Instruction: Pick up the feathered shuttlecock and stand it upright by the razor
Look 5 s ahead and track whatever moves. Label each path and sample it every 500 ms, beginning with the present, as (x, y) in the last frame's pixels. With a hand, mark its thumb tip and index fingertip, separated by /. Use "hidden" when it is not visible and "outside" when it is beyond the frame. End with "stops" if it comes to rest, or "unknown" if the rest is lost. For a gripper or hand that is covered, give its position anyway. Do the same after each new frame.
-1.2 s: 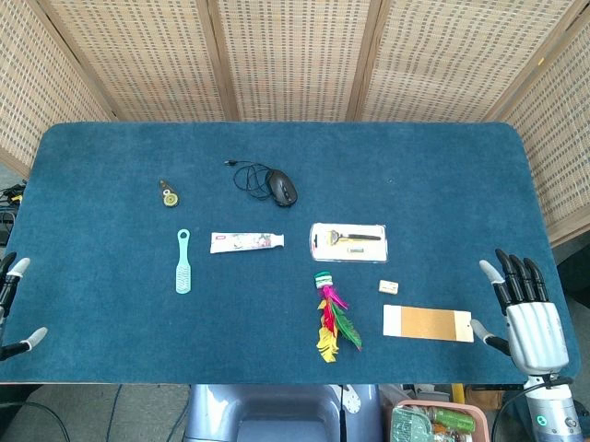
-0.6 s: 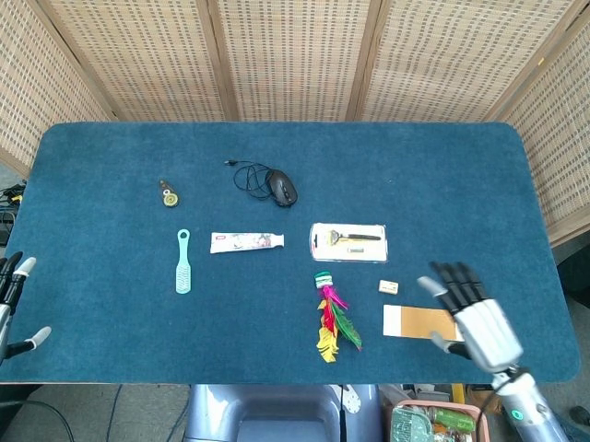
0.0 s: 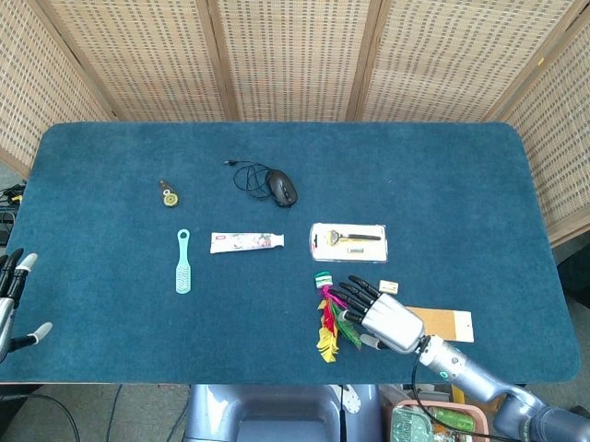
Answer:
colorful feathered shuttlecock: (332, 316) (332, 316) (332, 316) (331, 316) (332, 317) (330, 317) (321, 310) (312, 293) (311, 271) stops
right robot hand: (361, 337)/(341, 316) (351, 337)/(329, 317) (365, 331)/(344, 312) (362, 335)/(342, 317) (358, 337)/(338, 319) (354, 336)/(335, 319) (334, 313)/(324, 301) (319, 288)/(316, 280) (323, 273)/(321, 266) (328, 271)/(327, 265) (328, 274)/(326, 267)

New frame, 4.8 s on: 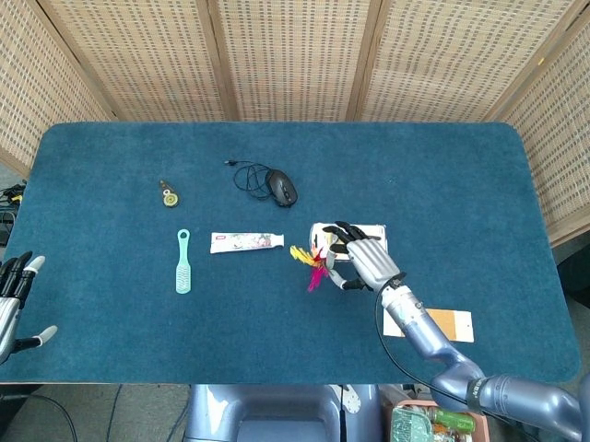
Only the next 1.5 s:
colorful feathered shuttlecock: (316, 267) (314, 277) (315, 290) (320, 289)
right robot hand: (330, 272)/(328, 266) (327, 276)/(324, 269) (330, 293)/(318, 240) (373, 291)/(365, 232)

